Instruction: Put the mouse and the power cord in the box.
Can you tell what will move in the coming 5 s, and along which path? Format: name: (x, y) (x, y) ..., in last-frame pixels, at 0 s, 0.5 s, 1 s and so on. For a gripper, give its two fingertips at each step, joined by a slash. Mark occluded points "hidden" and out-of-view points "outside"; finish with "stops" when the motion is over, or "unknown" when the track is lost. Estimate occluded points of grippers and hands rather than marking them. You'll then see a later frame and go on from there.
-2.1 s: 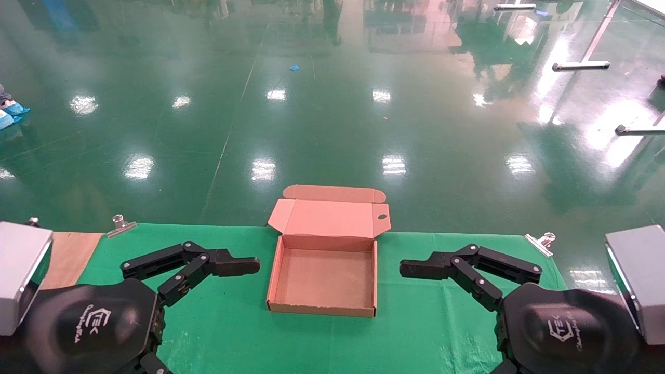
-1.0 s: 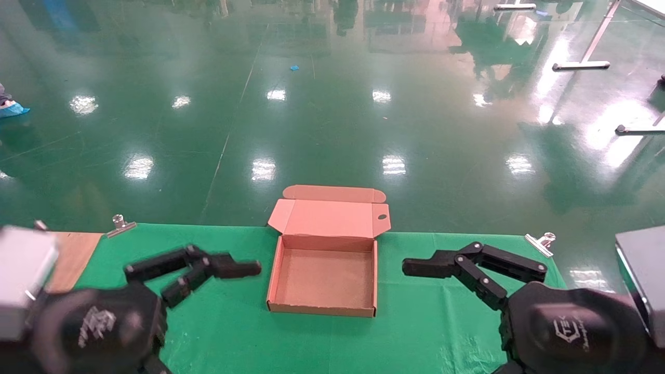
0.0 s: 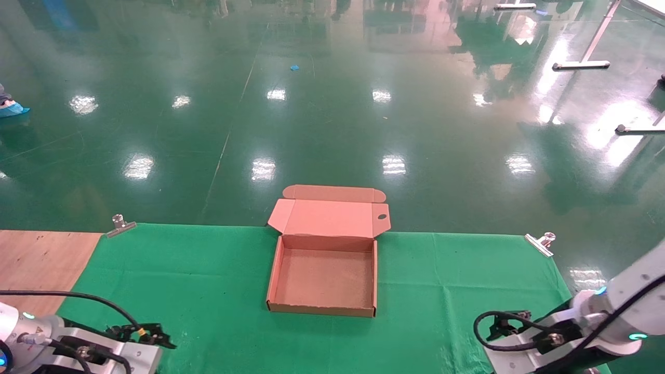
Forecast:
black bundled power cord: hidden hidden hidden hidden hidden (149, 372) (151, 372) (150, 365) (183, 317) (258, 249) (297, 224)
black wired mouse: hidden hidden hidden hidden hidden hidden hidden hidden (497, 334) (405, 262) (365, 245)
robot's left gripper: outside/(177, 349) outside/(154, 347) outside/(145, 350) outside/(143, 349) outside/(136, 339) outside/(131, 339) outside/(130, 362) (129, 370)/(132, 362) (168, 309)/(170, 301) (247, 241)/(249, 234) (279, 218)/(280, 211)
robot's right gripper: outside/(491, 359) outside/(491, 360) outside/(481, 365) outside/(477, 368) outside/(477, 371) outside outside outside/(478, 373) (459, 305)/(457, 301) (401, 242)/(399, 238) (362, 212)/(361, 209)

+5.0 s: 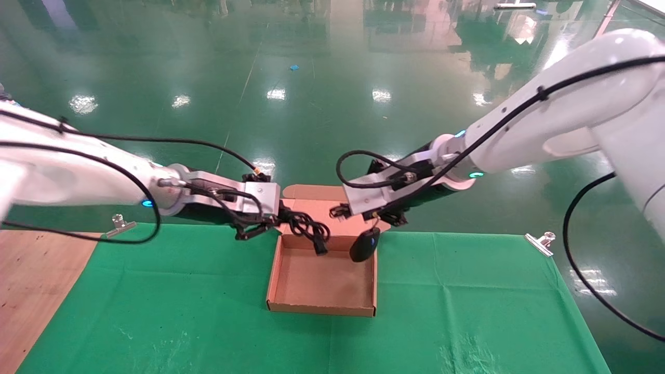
black bundled power cord: (297, 224) (323, 234) (326, 259) (324, 266) (321, 268) stops
black wired mouse: (365, 245) (374, 213) (385, 244) (380, 249) (371, 247) (361, 245) (357, 249) (355, 256) (354, 260) stops
robot's left gripper: (279, 218)/(280, 211) (304, 229)/(304, 223) (307, 251)/(308, 246) (307, 266)/(307, 259) (308, 267)/(308, 253) (269, 273)/(265, 246) (243, 263)/(233, 228) (246, 263)/(235, 226) (246, 263)/(235, 226) (249, 263)/(238, 225) (263, 253)/(247, 214)
robot's right gripper: (362, 212)/(361, 209) (360, 194)/(359, 191) (366, 214)/(365, 211) (364, 235)/(362, 231) (355, 231)/(353, 227) (340, 224)/(339, 221) (331, 263)/(330, 260) (331, 286)/(329, 282) (332, 288)/(329, 280) (331, 304)/(324, 280) (315, 338)/(316, 294)

